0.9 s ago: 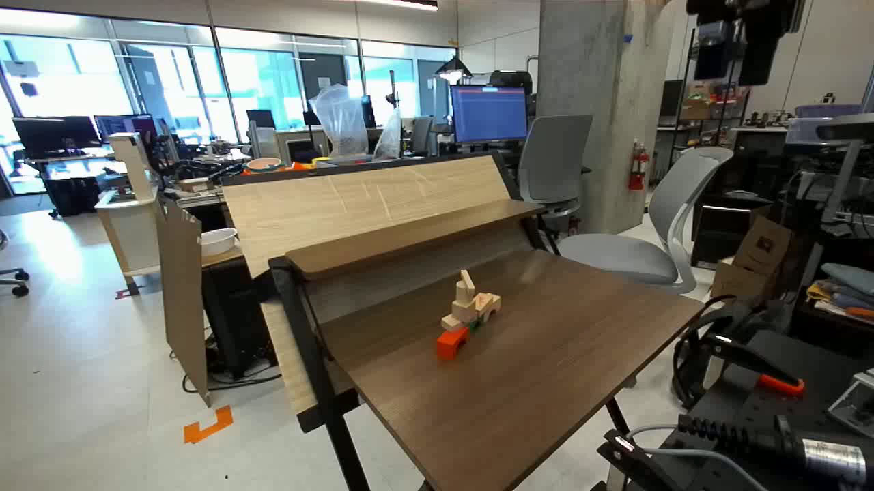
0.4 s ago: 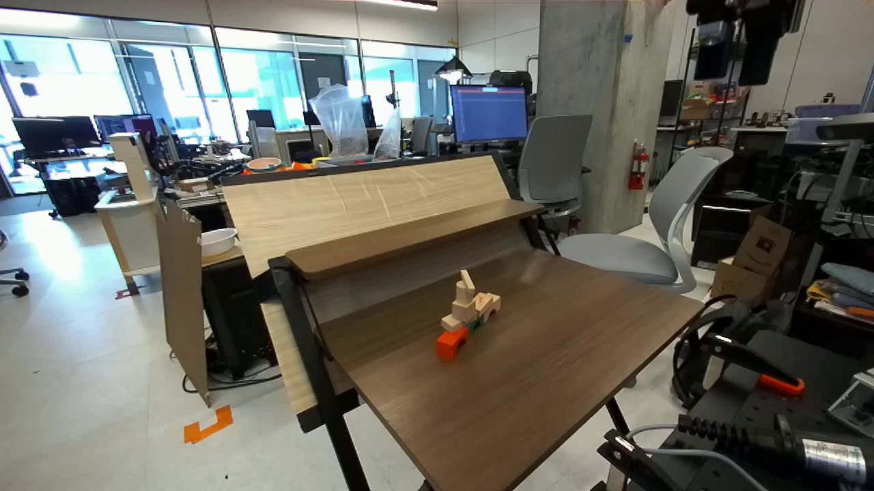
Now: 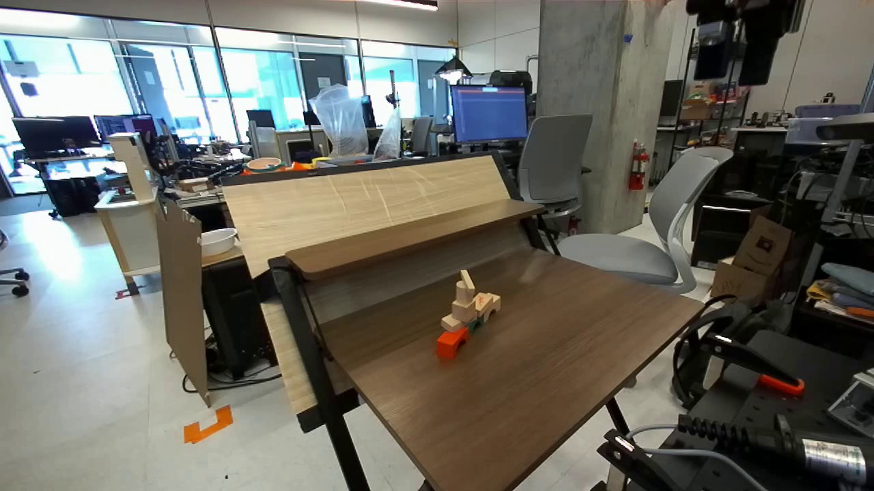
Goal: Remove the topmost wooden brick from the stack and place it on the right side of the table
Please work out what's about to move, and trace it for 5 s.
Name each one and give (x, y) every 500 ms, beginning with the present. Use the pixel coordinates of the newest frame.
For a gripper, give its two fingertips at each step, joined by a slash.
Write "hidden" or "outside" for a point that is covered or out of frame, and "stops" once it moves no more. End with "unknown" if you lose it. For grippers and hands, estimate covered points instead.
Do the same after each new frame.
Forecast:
light wooden brick: (464, 286) (464, 286) (464, 286) (464, 286) (464, 286) (464, 286) (464, 286) (464, 286) (464, 286) (464, 285) (455, 266)
gripper: (751, 84)/(711, 80) (751, 84)/(711, 80) (704, 95)/(660, 91) (611, 163)/(557, 165) (566, 202)/(510, 204) (527, 231)/(474, 231) (498, 250)/(447, 247) (492, 268)/(442, 266) (492, 280)/(442, 279) (480, 292)/(446, 290) (463, 288)/(446, 287)

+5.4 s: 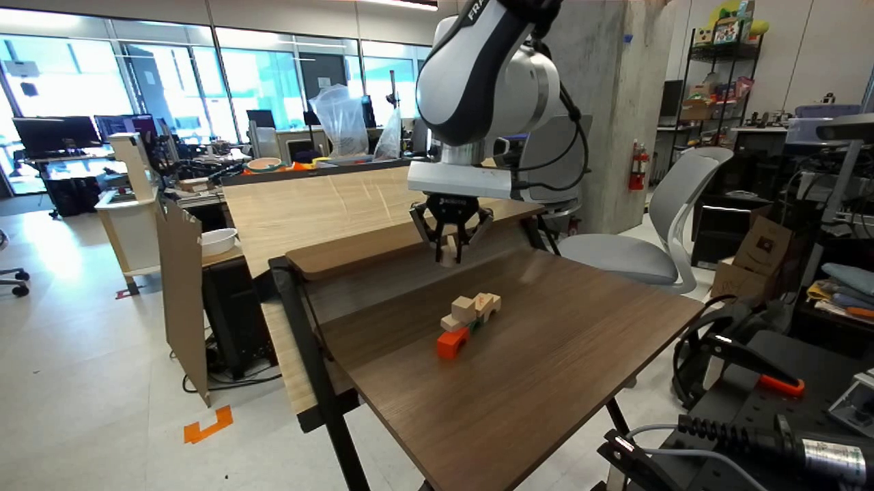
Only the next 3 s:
light wooden brick: (448, 251) (471, 241) (494, 232) (509, 245) (517, 261) (520, 276) (524, 280)
gripper: (457, 260)/(440, 259) (482, 233)/(466, 231) (502, 236)/(488, 233) (518, 254)/(507, 250) (524, 269)/(513, 265) (526, 284)/(516, 280) (531, 288)/(521, 283)

